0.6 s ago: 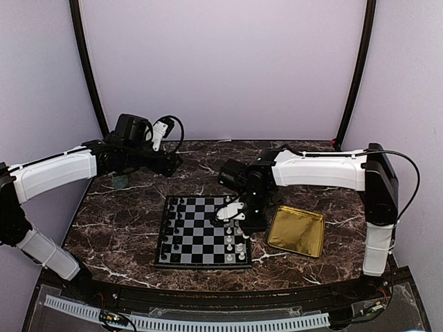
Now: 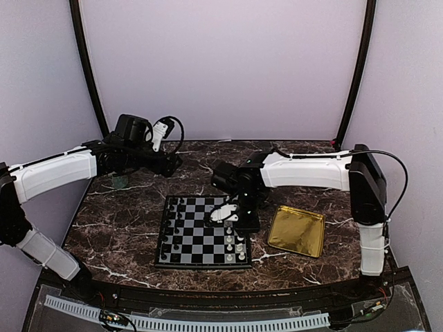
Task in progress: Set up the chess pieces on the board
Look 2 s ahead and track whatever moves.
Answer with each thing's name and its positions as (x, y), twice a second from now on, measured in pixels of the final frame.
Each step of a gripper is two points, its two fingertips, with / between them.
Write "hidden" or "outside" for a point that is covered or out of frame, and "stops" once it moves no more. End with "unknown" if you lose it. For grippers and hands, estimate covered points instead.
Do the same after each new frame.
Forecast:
robot's left gripper: (160, 151)/(182, 162) (160, 152)/(181, 163) (160, 152)/(181, 163) (157, 148)/(179, 160) (146, 133)/(171, 144)
robot's right gripper: (241, 236)/(241, 234) (241, 238)/(241, 236) (241, 239)/(240, 233) (253, 203)/(253, 193) (318, 127)/(341, 114)

